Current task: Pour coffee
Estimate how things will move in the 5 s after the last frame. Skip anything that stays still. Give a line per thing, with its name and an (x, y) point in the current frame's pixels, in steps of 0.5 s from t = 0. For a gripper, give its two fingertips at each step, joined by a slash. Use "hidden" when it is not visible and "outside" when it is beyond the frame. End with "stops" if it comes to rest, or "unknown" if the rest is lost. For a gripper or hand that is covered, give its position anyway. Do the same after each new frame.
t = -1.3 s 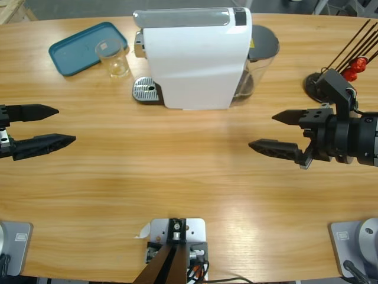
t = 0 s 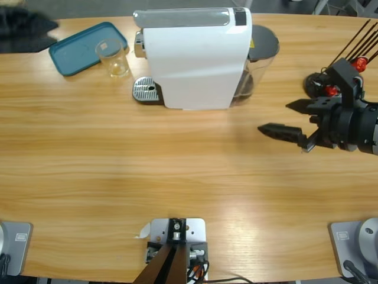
silver coffee machine lever: (181, 18) (181, 18) (181, 18) (181, 18) (181, 18) (181, 18) (181, 18) (181, 18) (181, 18) (181, 17) (190, 14)
robot's left gripper: (27, 38)/(19, 26) (74, 18)/outside (102, 27)/outside (108, 16)/outside (113, 19)/outside (123, 20)/outside (115, 15)/outside (116, 16)/outside (120, 16)/outside (118, 13)/outside (118, 8)/outside
robot's right gripper: (271, 131)/(297, 109) (287, 112)/(320, 93) stops

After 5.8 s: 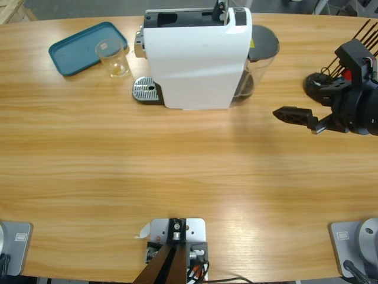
red coffee capsule: hidden (358, 64) (358, 64) (358, 64) (358, 64) (358, 64) (358, 64) (358, 64) (358, 64) (359, 63) (364, 56)
robot's left gripper: outside outside/(22, 62) outside/(21, 94) outside/(26, 101) stops
robot's right gripper: (285, 114)/(317, 95) (312, 104)/(348, 92) outside (365, 57)/outside (352, 61)/outside (358, 61)/outside (353, 64)/outside (360, 67)/(369, 69) (363, 69)/(367, 69) (365, 69)/(365, 69) (371, 64)/(371, 64)

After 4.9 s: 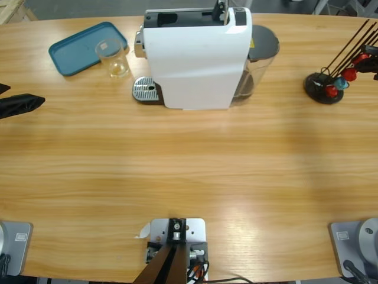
red coffee capsule: (361, 60) (374, 38) hidden (349, 3) (234, 10) (167, 26) (152, 3) (154, 0) (159, 0) (162, 8) (162, 9)
robot's left gripper: outside/(26, 101) outside/(27, 100) outside/(27, 100) outside/(30, 102) (1, 90)/(32, 104) stops
robot's right gripper: (369, 66)/(369, 66) outside outside outside (263, 7)/(263, 7) (184, 20)/(184, 20) outside outside outside (172, 5)/(172, 5) (171, 12)/(173, 2)

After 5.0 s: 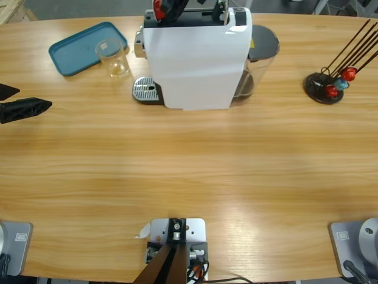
silver coffee machine lever: (226, 5) (226, 5) (226, 5) (226, 5) (226, 5) (226, 5) (223, 5) (218, 5) (214, 5) (208, 5) (201, 6)
robot's right gripper: (171, 12)/(173, 2) (165, 33)/outside outside outside outside outside outside outside outside outside outside

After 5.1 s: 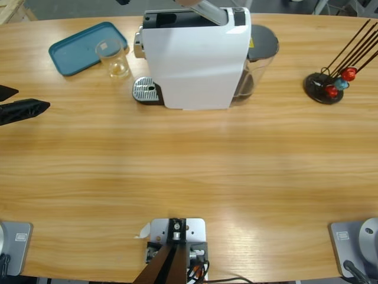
silver coffee machine lever: (200, 6) (185, 12) (182, 14) (182, 16) (181, 17) hidden hidden hidden (181, 18) stops
robot's left gripper: outside/(30, 105) outside/(29, 105) outside/(28, 107) outside/(28, 107) outside/(28, 107) outside/(27, 107) outside/(27, 107) (3, 94)/(30, 109) (11, 97)/(38, 114) (20, 102)/(45, 123) (27, 106)/(48, 129)
robot's right gripper: outside (147, 9)/(147, 9) (146, 8)/(146, 8) (153, 4)/(153, 4) (152, 9)/(152, 9) (151, 16)/(151, 16) (148, 25)/(148, 25) (177, 41)/outside (253, 109)/(300, 73) (275, 134)/(314, 107) (277, 131)/(315, 106)

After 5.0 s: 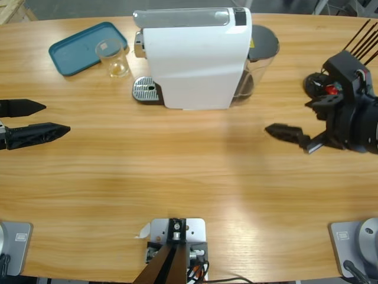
clear glass cup: (113, 58) (113, 58) (113, 58) (113, 58) (114, 58) (115, 59) (99, 51) (127, 79) (140, 80) stops
robot's left gripper: (27, 106)/(48, 129) (12, 59)/(35, 72) (81, 64)/(102, 72) (89, 52)/(113, 60) (101, 52)/(115, 57) (107, 53)/(111, 55) (89, 46)/(94, 48) (117, 71)/(121, 74) (133, 72)/(136, 75) (133, 69)/(140, 75) (128, 70)/(147, 88)

